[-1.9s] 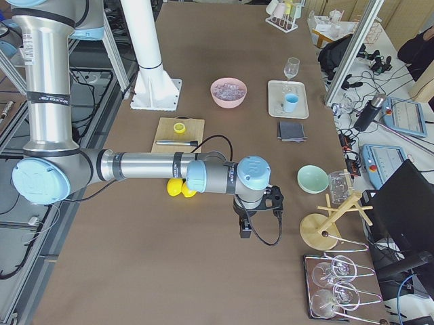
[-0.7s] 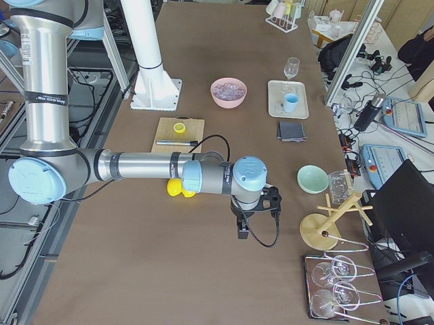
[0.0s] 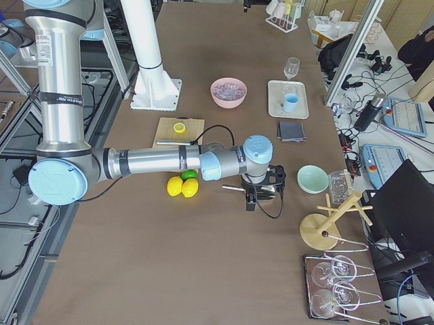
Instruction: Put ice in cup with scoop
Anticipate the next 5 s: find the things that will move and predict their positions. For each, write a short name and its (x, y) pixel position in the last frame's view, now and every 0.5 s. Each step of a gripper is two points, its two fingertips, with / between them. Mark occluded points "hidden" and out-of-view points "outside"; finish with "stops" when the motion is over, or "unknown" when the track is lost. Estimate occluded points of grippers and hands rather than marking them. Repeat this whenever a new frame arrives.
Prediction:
metal scoop: (253, 190) (253, 190) (253, 190) (253, 190) (253, 190) (254, 180) (258, 159) (257, 141) (251, 126) (245, 112) (242, 102)
robot's left gripper: (249, 8)/(246, 13) (252, 22)/(246, 27) (248, 37)/(239, 41) (241, 50)/(230, 52) (235, 64)/(223, 66) (233, 72)/(220, 73) (235, 78)/(221, 79) (236, 84)/(222, 84) stops
robot's right gripper: (248, 186)/(249, 208) (245, 173)/(242, 192) (239, 177)/(235, 194) (234, 179)/(232, 196) (233, 183)/(231, 197) (232, 187)/(231, 191) (236, 168)/(236, 172) (241, 145)/(242, 149) (243, 141)/(247, 143) (241, 124)/(246, 124) (236, 117)/(240, 117)

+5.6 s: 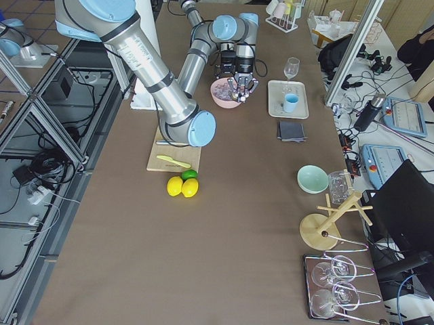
metal scoop: (239, 90) (235, 89) (232, 89) (229, 90) stops
robot's right gripper: (238, 102)/(243, 102) (235, 100)/(239, 100) (230, 97)/(234, 98) (229, 99)/(233, 99) (231, 98)/(235, 99) (233, 98)/(237, 99) (232, 98)/(236, 99) (229, 97)/(233, 97) (230, 101)/(234, 101) (229, 107)/(233, 107) (230, 107)/(234, 107)

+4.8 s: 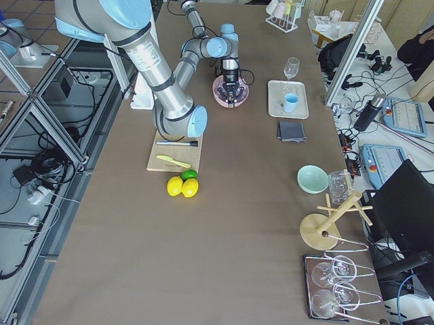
metal scoop: (230, 93) (230, 92) (230, 91) (230, 90) (231, 89) (232, 89) (242, 94) (256, 101) (269, 100) (279, 94) (282, 93)
robot's left gripper: (235, 85)/(221, 85) (235, 85)/(220, 85) (234, 85)/(220, 85) (234, 86)/(220, 86) (234, 86)/(220, 86) (234, 86)/(220, 86) (234, 86)/(220, 86) (234, 86)/(220, 86) (237, 84)/(223, 84) (242, 80)/(228, 81) (247, 73)/(233, 75)
robot's right gripper: (229, 108)/(233, 107) (230, 106)/(233, 106) (227, 103)/(231, 103) (227, 101)/(230, 101) (224, 99)/(228, 99) (225, 101)/(228, 101) (228, 113)/(232, 114) (244, 115)/(247, 117) (255, 106)/(257, 108) (263, 99)/(266, 101) (268, 97)/(271, 100)

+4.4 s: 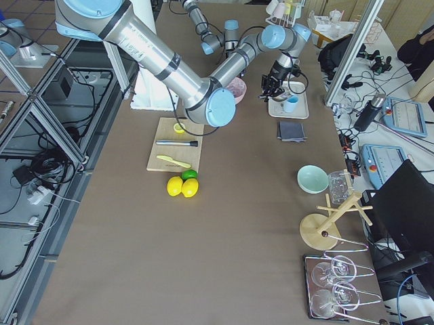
metal scoop: (278, 95) (281, 93) (284, 92) (285, 94) (285, 95) (284, 94) (280, 112) (276, 131) (271, 150) (265, 168) (259, 184)
robot's left gripper: (241, 81)/(227, 82) (245, 75)/(231, 76) (250, 65)/(237, 68) (254, 58)/(241, 62) (264, 35)/(254, 42) (264, 17)/(257, 24) (252, 4)/(249, 10) outside stops
robot's right gripper: (261, 100)/(264, 102) (267, 98)/(270, 100) (270, 95)/(273, 97) (270, 97)/(273, 99) (270, 98)/(272, 100) (270, 97)/(273, 99) (268, 107)/(271, 110) (257, 135)/(259, 138) (246, 156)/(246, 160) (240, 178)/(239, 182) (232, 182)/(232, 186)

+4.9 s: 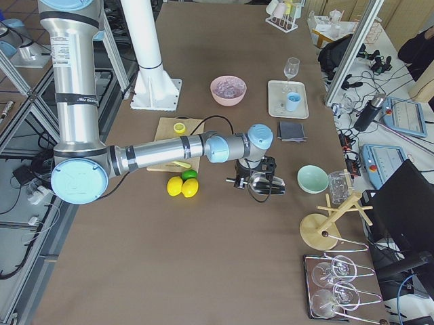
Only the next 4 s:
metal scoop: (260, 183) (254, 187) (249, 190) stops
robot's right gripper: (233, 182)/(233, 187) (228, 183)/(228, 187) (226, 186)/(226, 190) (227, 186)/(226, 190) (228, 183)/(227, 193) (235, 170)/(235, 187) (259, 167)/(259, 186) (253, 196)/(254, 220) (245, 204)/(245, 229)

